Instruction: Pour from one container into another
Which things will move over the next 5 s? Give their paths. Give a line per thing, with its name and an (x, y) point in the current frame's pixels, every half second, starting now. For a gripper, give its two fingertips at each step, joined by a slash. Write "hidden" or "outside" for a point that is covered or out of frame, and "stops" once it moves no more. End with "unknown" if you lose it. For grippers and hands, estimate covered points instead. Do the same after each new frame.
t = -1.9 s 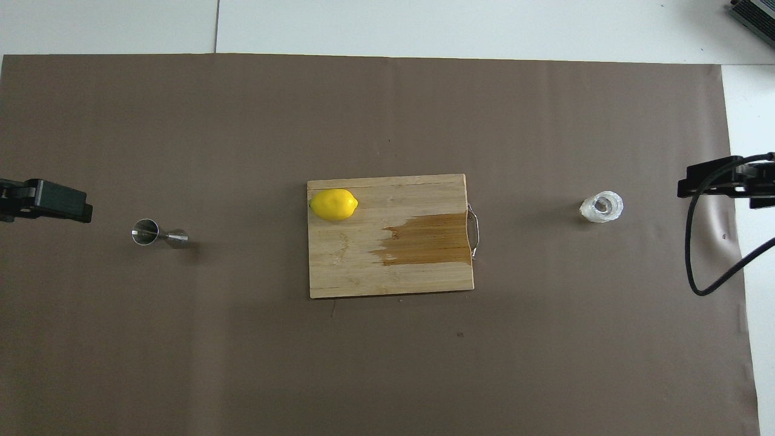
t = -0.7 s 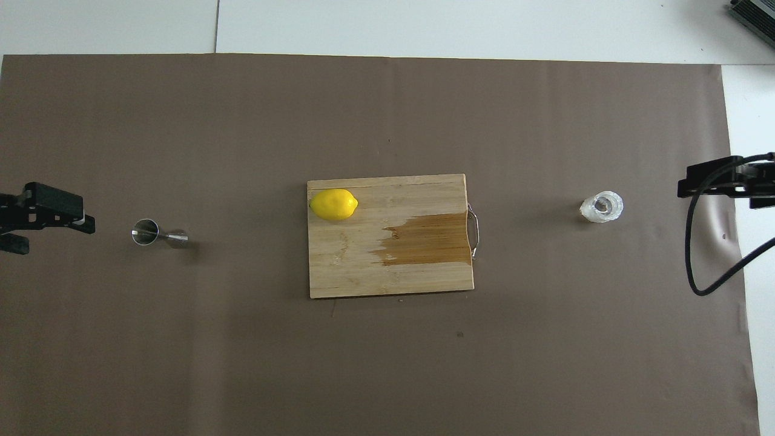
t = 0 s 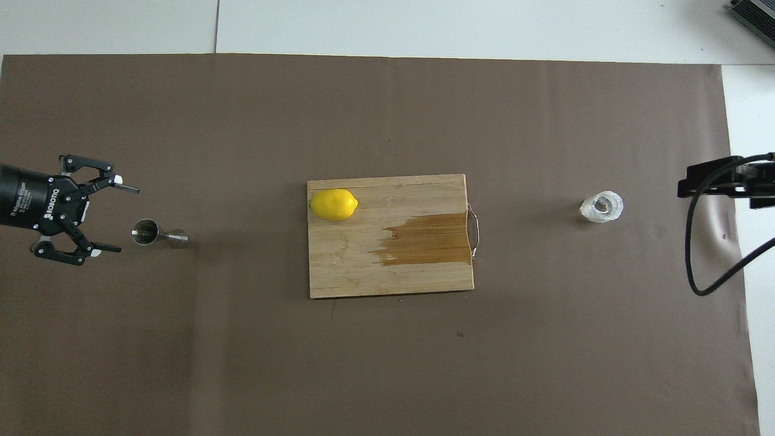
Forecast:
robot's left gripper: (134, 191)/(118, 245) (122, 191)/(134, 239) (116, 217)/(139, 253) (124, 225)/(148, 258) (139, 221)/(164, 257) (134, 220)/(159, 256) (134, 219)/(158, 252) (137, 219)/(159, 249) (135, 216)/(157, 244) (138, 215)/(160, 243) (144, 218)/(159, 237)

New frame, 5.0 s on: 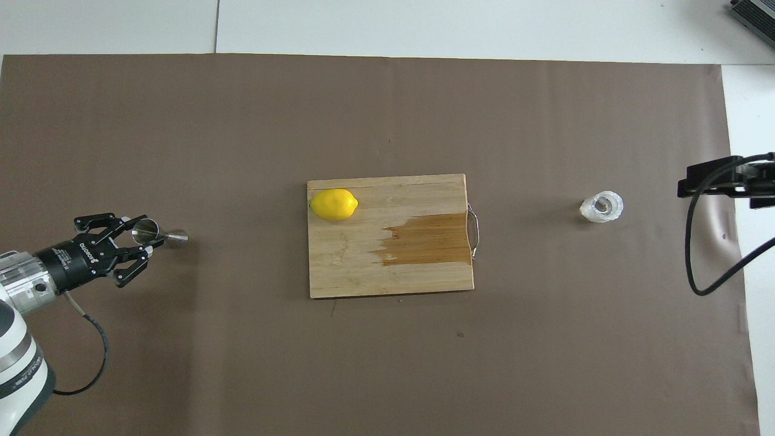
steel jigger: (159, 235) (157, 207) (193, 181) (279, 174) (365, 184) (416, 196) (443, 211) (445, 220) stops
robot's left gripper: (144, 218)/(159, 237) (140, 205)/(155, 224) (182, 157)/(198, 178) (266, 147)/(284, 169) (351, 163)/(372, 182) (419, 183)/(439, 204) (438, 195)/(457, 214) (442, 204)/(460, 223) (432, 199)/(464, 234) (435, 175)/(467, 217) (395, 125)/(410, 179)

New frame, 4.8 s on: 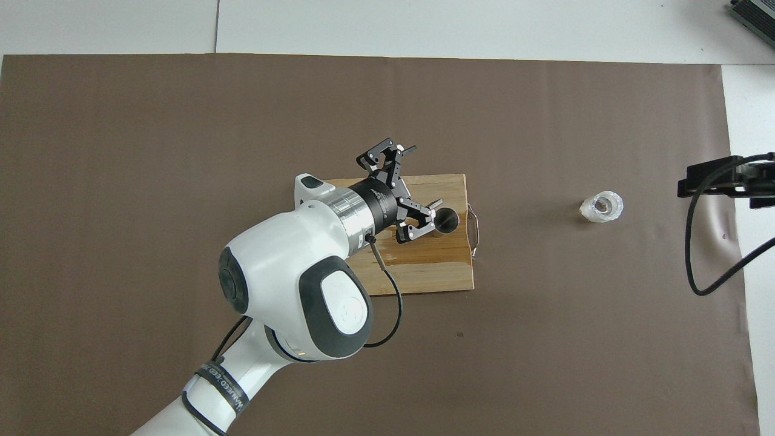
robot's left gripper: (413, 148)/(439, 197) (383, 113)/(391, 169) (346, 94)/(339, 147) (282, 74)/(264, 120) (249, 93)/(215, 124) (239, 134)/(191, 147) (190, 178)/(135, 178) (107, 212)/(44, 216) (73, 217)/(1, 222) (84, 224)/(15, 229) (87, 225)/(19, 231)
robot's right gripper: (753, 198)/(685, 188) (753, 198)/(685, 188) (753, 198)/(685, 188) (753, 198)/(685, 188) (762, 200)/(694, 188) (759, 200)/(692, 193) (736, 188)/(678, 203) (702, 170)/(667, 212) (656, 168)/(646, 215) (630, 179)/(627, 223) (600, 193)/(601, 233)

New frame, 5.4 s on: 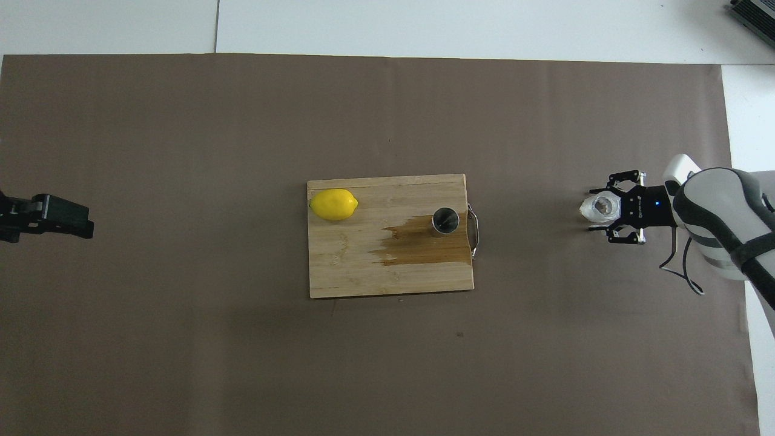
small clear glass: (602, 207) (589, 189) (534, 166) (481, 179) (469, 192) hidden hidden hidden hidden hidden hidden
robot's right gripper: (592, 192)/(591, 225) (579, 179)/(576, 201) (531, 159)/(526, 183) (485, 168)/(482, 193) (477, 180)/(477, 205) (473, 185)/(476, 211) (479, 199)/(483, 224) (481, 203)/(485, 228) (479, 201)/(483, 227) stops

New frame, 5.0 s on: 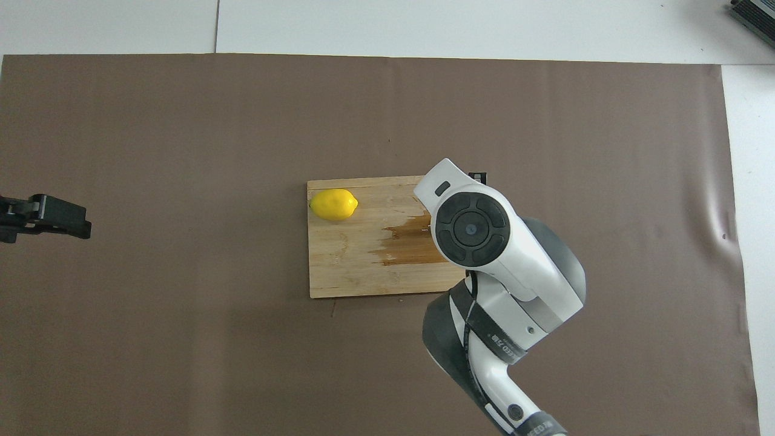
small clear glass: hidden hidden (535, 203) (580, 213) (590, 227) (591, 234) stops
robot's right gripper: (478, 201)/(478, 227) (502, 195)/(500, 221) (534, 192)/(535, 217) (577, 203)/(579, 227) (577, 218)/(579, 240) (579, 218)/(582, 251) (590, 204)/(591, 247) (614, 173)/(608, 221) (631, 147)/(607, 194) (642, 157)/(594, 186) (703, 173)/(638, 174)

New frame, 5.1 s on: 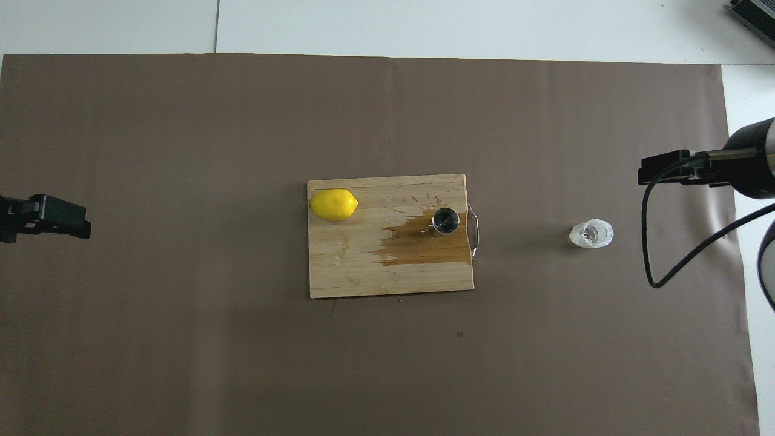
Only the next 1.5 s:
robot's right gripper: (712, 178)/(645, 176) (725, 195)/(655, 186) (721, 199)/(652, 190) (718, 189)/(649, 185)

